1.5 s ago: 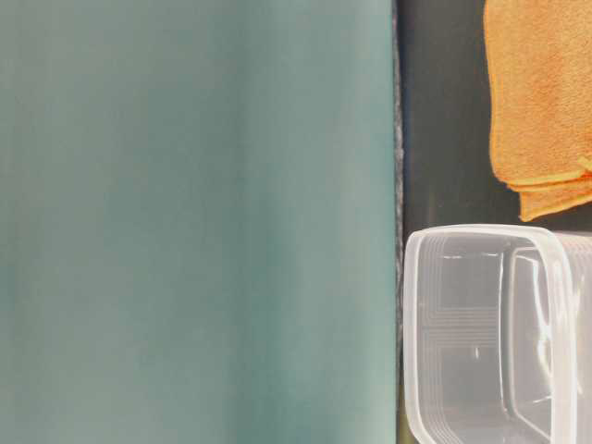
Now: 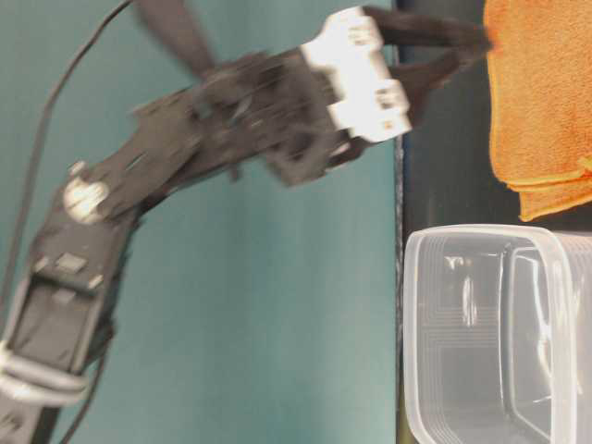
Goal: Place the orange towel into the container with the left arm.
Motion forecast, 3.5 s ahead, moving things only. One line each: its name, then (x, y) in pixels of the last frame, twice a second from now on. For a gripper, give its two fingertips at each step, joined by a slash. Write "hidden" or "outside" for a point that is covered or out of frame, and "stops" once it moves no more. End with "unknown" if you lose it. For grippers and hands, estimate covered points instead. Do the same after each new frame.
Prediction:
orange towel: (542, 100) (539, 97) (536, 95) (340, 195) (348, 335) (421, 343) (484, 342) (523, 340)
robot gripper: (489, 36)/(490, 45) (504, 30)/(504, 44) (519, 24)/(518, 43) (279, 158)/(275, 181) (302, 338)/(297, 353) (339, 340)/(338, 356) (286, 318)/(291, 340) (254, 305)/(262, 330)

